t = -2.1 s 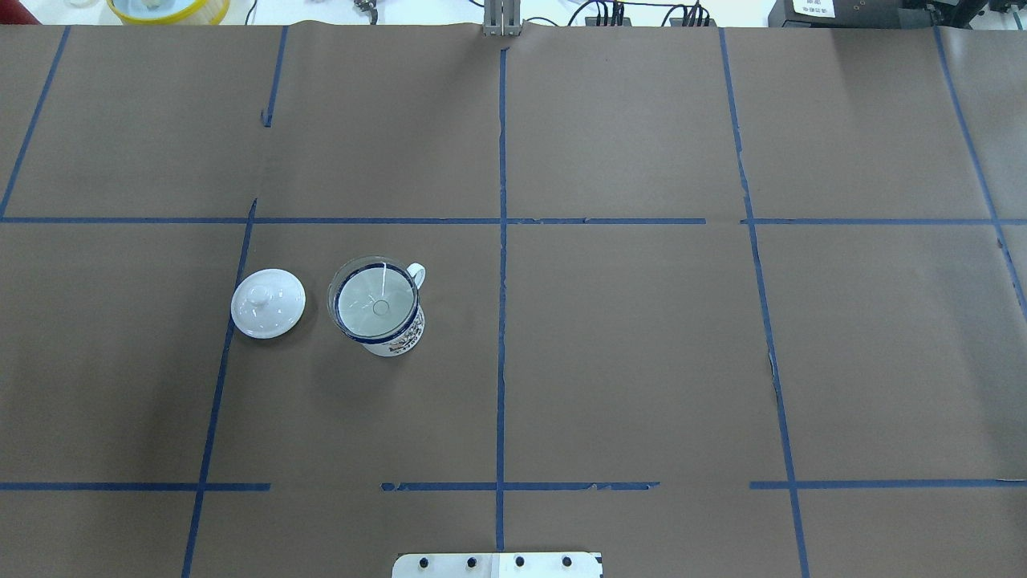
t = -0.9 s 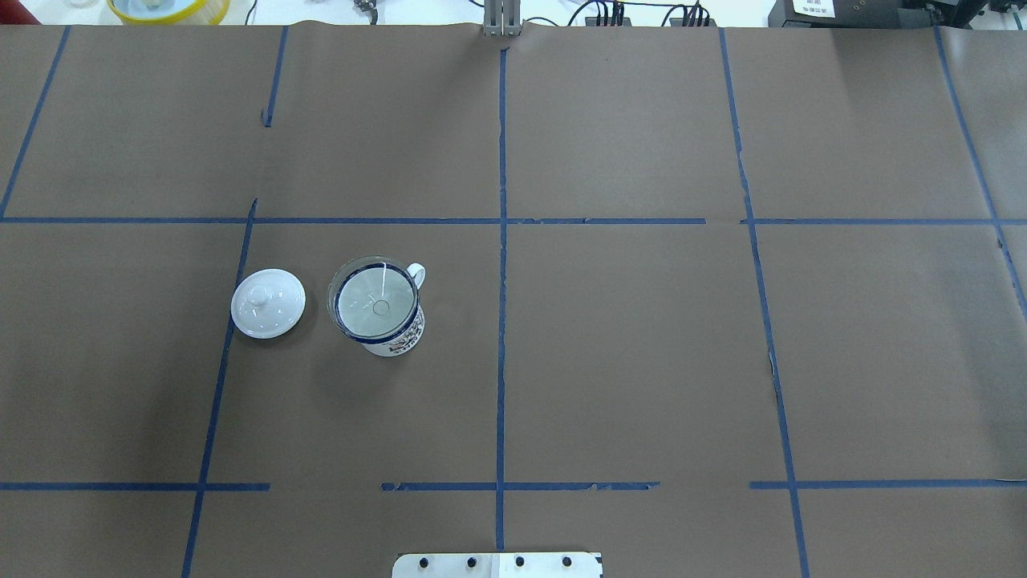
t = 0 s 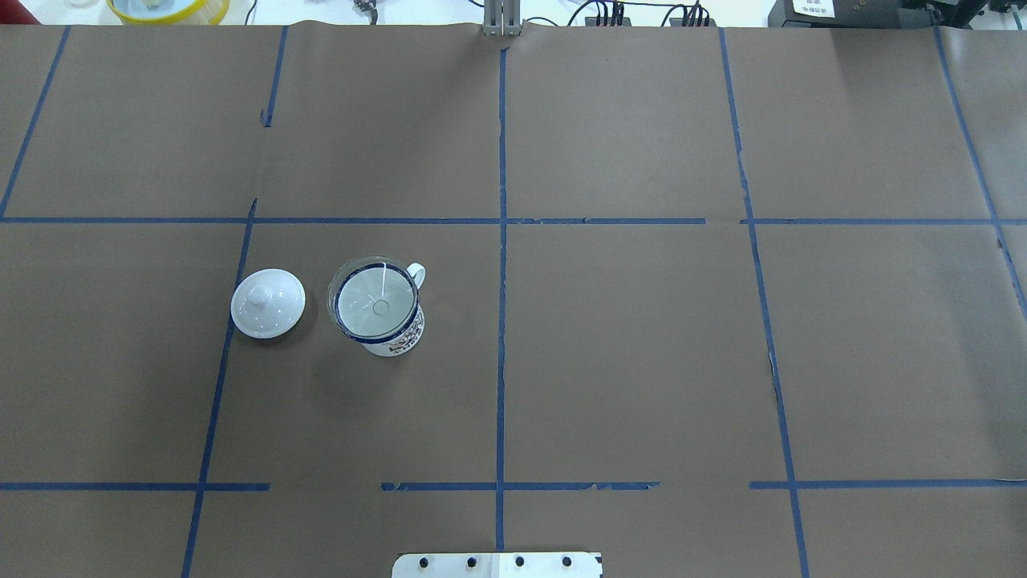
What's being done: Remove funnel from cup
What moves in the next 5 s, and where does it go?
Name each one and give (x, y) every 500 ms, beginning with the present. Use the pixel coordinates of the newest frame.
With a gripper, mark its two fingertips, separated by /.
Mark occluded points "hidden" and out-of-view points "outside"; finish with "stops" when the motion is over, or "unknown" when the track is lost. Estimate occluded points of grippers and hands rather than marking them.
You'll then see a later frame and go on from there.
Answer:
robot's left gripper: outside outside/(39, 150) (134, 175)/(208, 184) (199, 200)/(270, 209) (263, 259)/(331, 265) (290, 283)/(354, 288) (310, 289)/(345, 292) (325, 290)/(337, 292) (331, 294)/(336, 294) (339, 296)/(341, 296) (339, 296)/(341, 296)

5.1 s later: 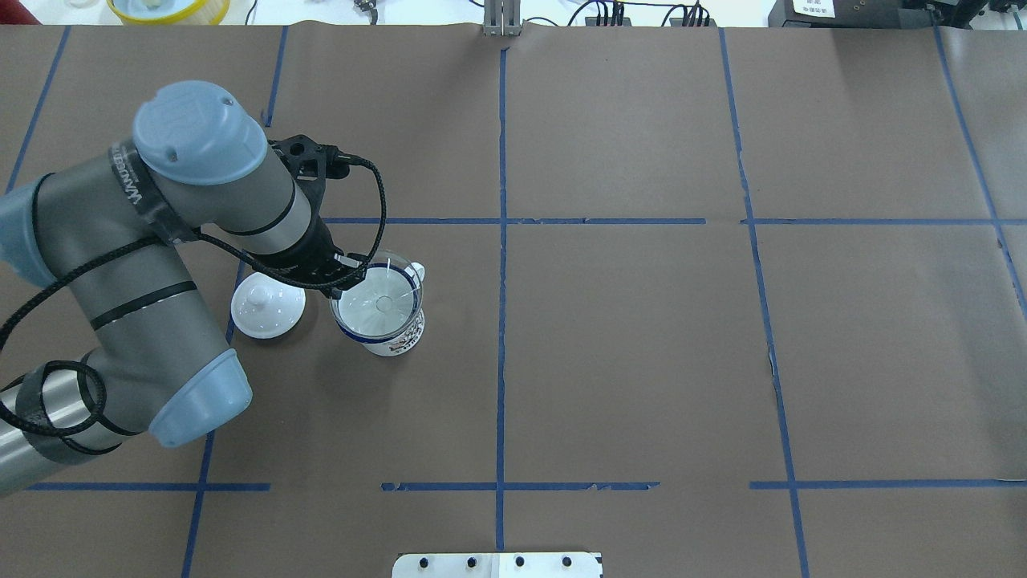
clear glass funnel: (377, 294) (367, 237) (357, 181) (346, 125) (338, 80) (331, 49) (324, 81) (317, 114) (320, 126) (324, 135) (324, 135)
robot's left gripper: (336, 293)/(339, 293) (305, 255)/(307, 255) (270, 190)/(273, 190) (299, 125)/(301, 125) (299, 55)/(302, 55) (294, 47)/(296, 47) (286, 91)/(288, 91) (282, 111)/(284, 111) (286, 130)/(288, 130) (281, 131)/(299, 135) (265, 114)/(322, 126)

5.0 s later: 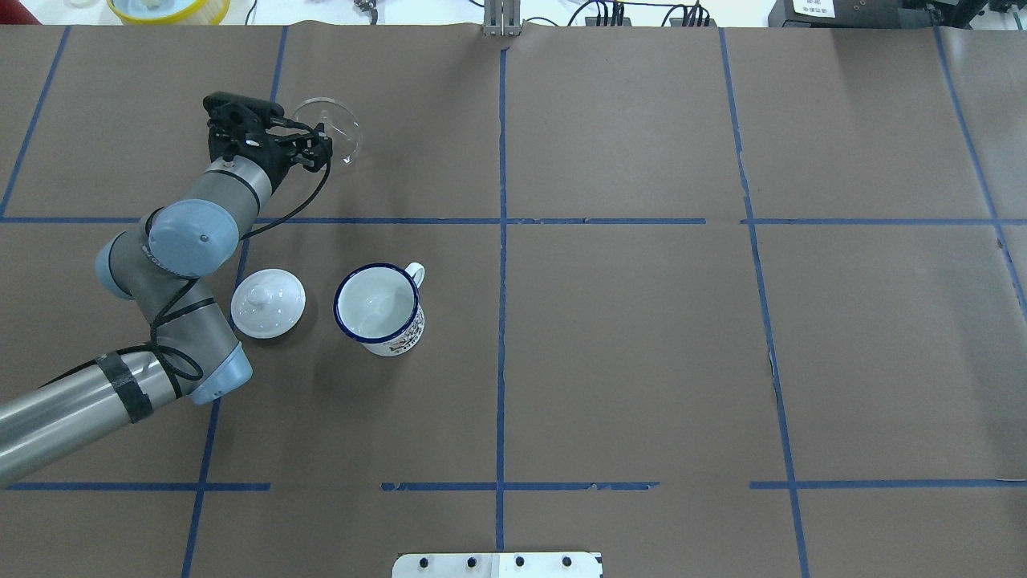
robot's left gripper: (264, 116)/(321, 128) (256, 69)/(316, 90) (224, 93)/(290, 113) (212, 187)/(275, 199) (222, 249)/(283, 253) (239, 283)/(300, 283) (229, 292)/(285, 292) (245, 293)/(278, 293) stops

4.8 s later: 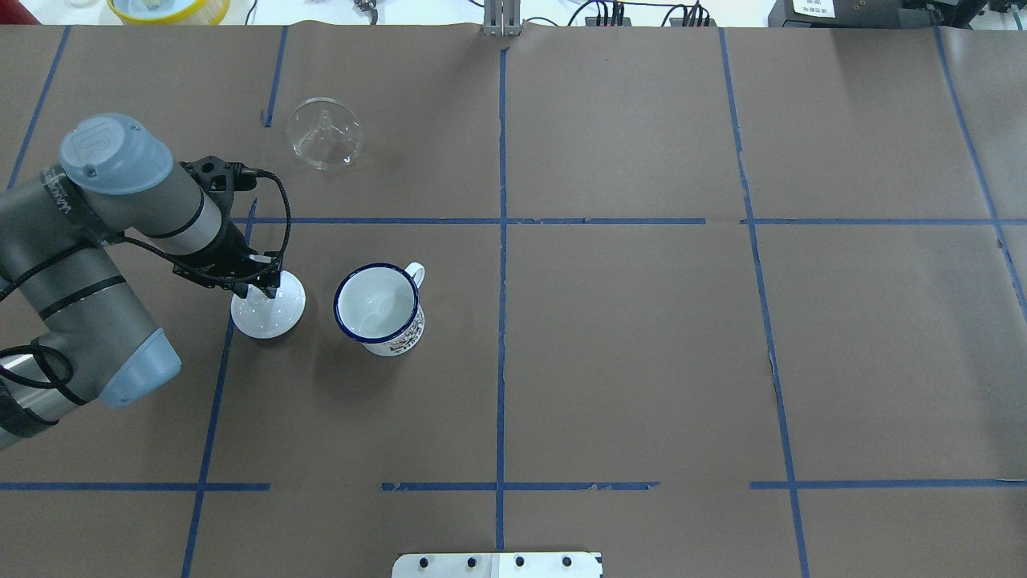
white lid with knob: (268, 303) (271, 301) (259, 288) (270, 253) (333, 287) (355, 292) (366, 294) (370, 298) stops
robot's left gripper: (247, 294)/(275, 295) (253, 293)/(275, 293) (240, 284)/(265, 284) (246, 233)/(276, 233) (312, 273)/(340, 271) (339, 281)/(365, 278) (349, 281)/(374, 279) (354, 288)/(379, 286) stops

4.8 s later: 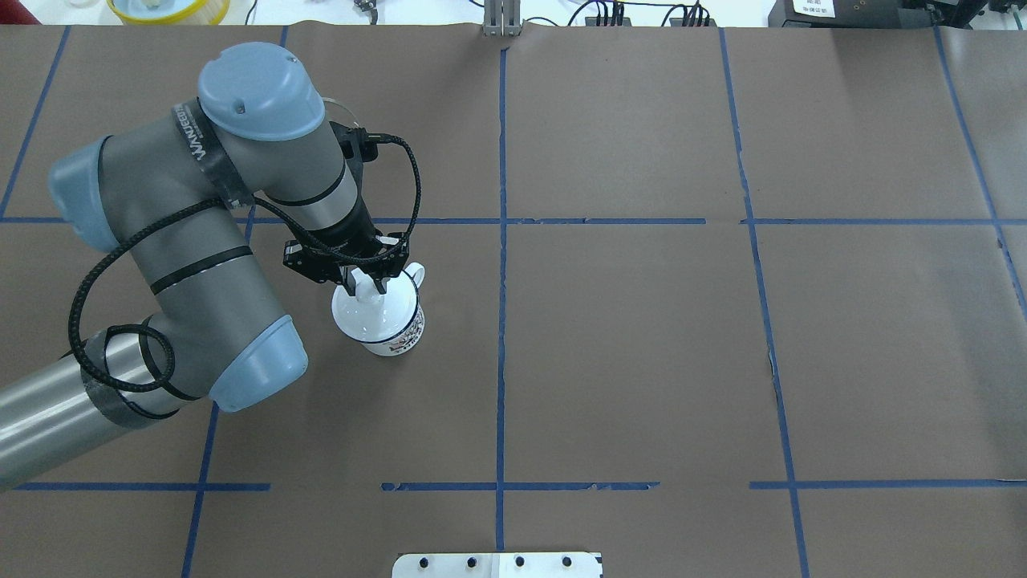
robot's left gripper: (357, 290)/(382, 289) (355, 292)/(381, 290) (356, 292)/(382, 290) (341, 291)/(395, 287) (334, 289)/(402, 284) (341, 296)/(408, 292) (346, 306)/(414, 302) (350, 315)/(418, 312) (353, 321)/(420, 318) (354, 321)/(421, 319) (338, 294)/(408, 290)

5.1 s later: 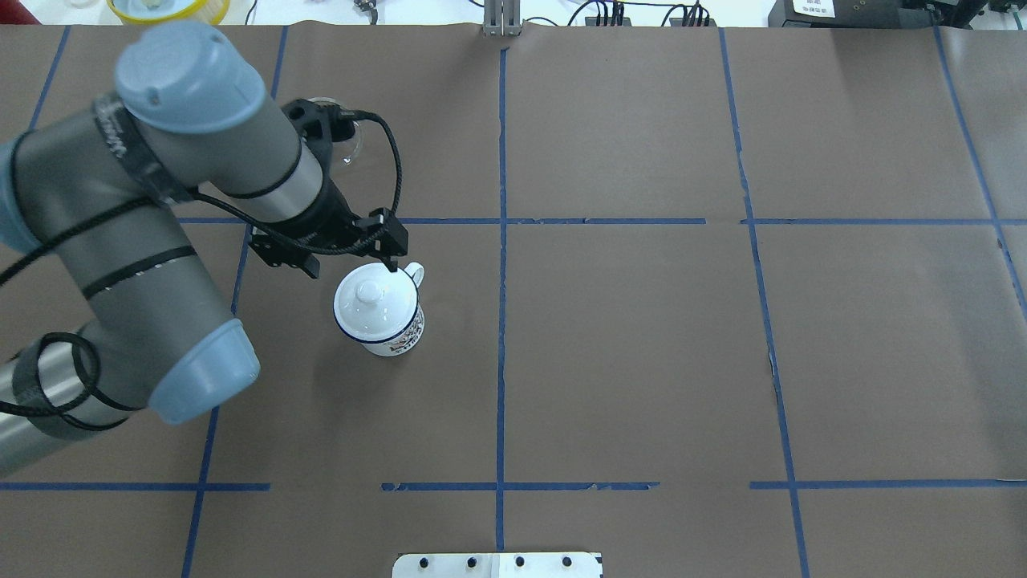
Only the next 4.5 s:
robot's left gripper: (324, 275)/(395, 270) (214, 151)/(287, 154) (55, 68)/(125, 95) outside outside outside outside stops

